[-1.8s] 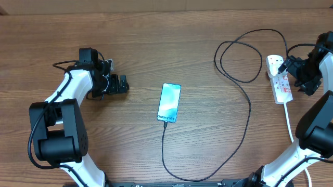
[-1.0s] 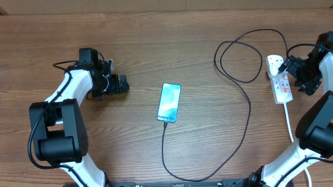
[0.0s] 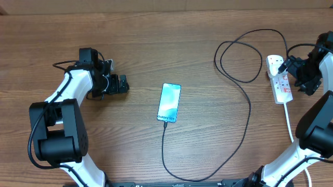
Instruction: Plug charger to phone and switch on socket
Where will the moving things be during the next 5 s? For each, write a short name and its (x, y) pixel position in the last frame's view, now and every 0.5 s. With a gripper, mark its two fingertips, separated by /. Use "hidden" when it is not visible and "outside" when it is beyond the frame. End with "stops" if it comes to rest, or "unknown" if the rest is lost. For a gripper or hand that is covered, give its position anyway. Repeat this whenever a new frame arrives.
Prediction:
robot's left gripper: (108, 92)/(128, 88) (107, 91)/(127, 88) (102, 65)/(127, 67) (88, 61)/(120, 67) (89, 75)/(120, 80) (89, 77)/(121, 82) (86, 66)/(120, 74) (86, 89)/(120, 98) (85, 100)/(119, 109) (99, 102)/(127, 110) (103, 107)/(130, 114)

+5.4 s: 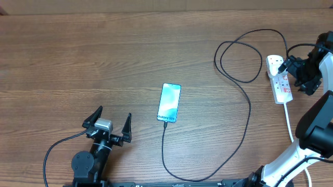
robot's left gripper: (103, 107)/(130, 114) (96, 108)/(123, 112) (89, 110)/(117, 110) stops
robot's right gripper: (280, 72)/(300, 88) (280, 72)/(300, 88) (280, 72)/(300, 88) (280, 72)/(300, 88) (280, 72)/(300, 88) (280, 72)/(300, 88) (280, 72)/(300, 88) (289, 58)/(310, 75) (319, 44)/outside (322, 46)/outside (321, 46)/outside

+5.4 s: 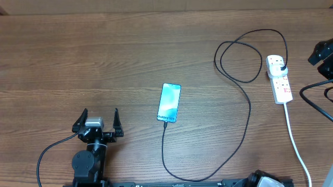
robot's right gripper: (321, 46)/outside (314, 45)/outside (275, 58)/(307, 69) (255, 98)/(283, 107) (246, 118)/(273, 127) (242, 126)/(268, 134) (241, 128)/(266, 136) (245, 114)/(270, 121) (253, 100)/(279, 102) (251, 100)/(277, 101) (245, 102)/(269, 105)

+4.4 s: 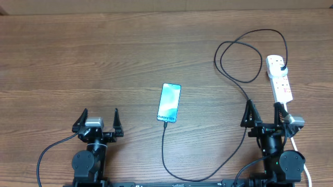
robot's right gripper: (250, 101)/(276, 102) (245, 102)/(269, 105) (245, 102)/(269, 105) stops

